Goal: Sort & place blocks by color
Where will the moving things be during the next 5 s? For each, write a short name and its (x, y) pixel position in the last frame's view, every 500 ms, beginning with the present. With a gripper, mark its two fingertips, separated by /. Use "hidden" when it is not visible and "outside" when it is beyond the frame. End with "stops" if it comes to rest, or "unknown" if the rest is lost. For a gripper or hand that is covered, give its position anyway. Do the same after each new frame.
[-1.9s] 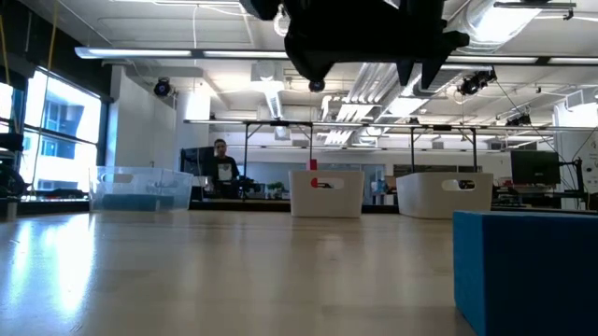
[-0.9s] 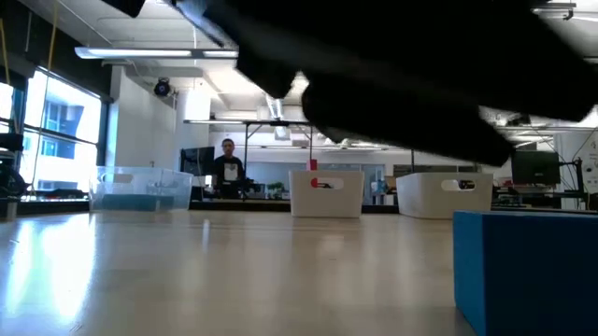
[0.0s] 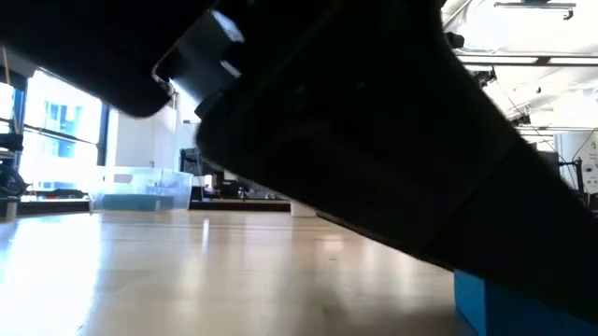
blue block: (533, 274) (506, 254) (406, 156) (304, 70) (227, 103) (177, 127) (144, 163) (138, 203) stops
robot's left gripper: (550, 292)/outside (542, 290)/(582, 297) (375, 122)/(375, 114) (311, 75)/(312, 73) (230, 108)/(232, 111) (162, 124)/(166, 128) (138, 143)/(148, 151) (166, 122)/(179, 122) (184, 99)/(192, 85) (174, 67)/(165, 40) (147, 57)/(126, 27)
robot's right gripper: (397, 86)/(417, 89) (398, 86)/(417, 89) (398, 86)/(418, 89) (399, 87)/(418, 88) (402, 90)/(419, 90) (396, 92)/(410, 92) (391, 93)/(404, 94) (388, 90)/(401, 93) (363, 76)/(378, 81) (354, 66)/(370, 75) (355, 62)/(373, 72)

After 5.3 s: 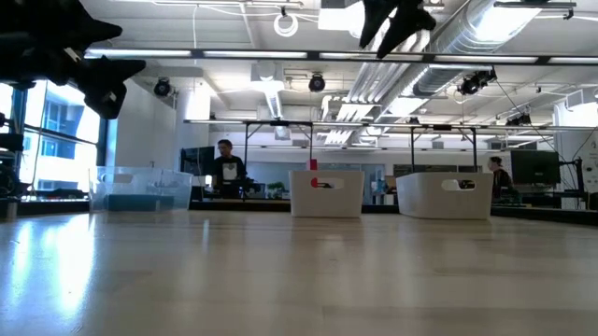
robot's left gripper: (143, 64)/(121, 34) (144, 77)/(122, 50) stops
robot's right gripper: (361, 51)/(377, 61) (427, 11)/(439, 22) (464, 35)/(463, 57) (473, 62)/(464, 86) (472, 73)/(460, 98) (471, 78)/(459, 102) stops

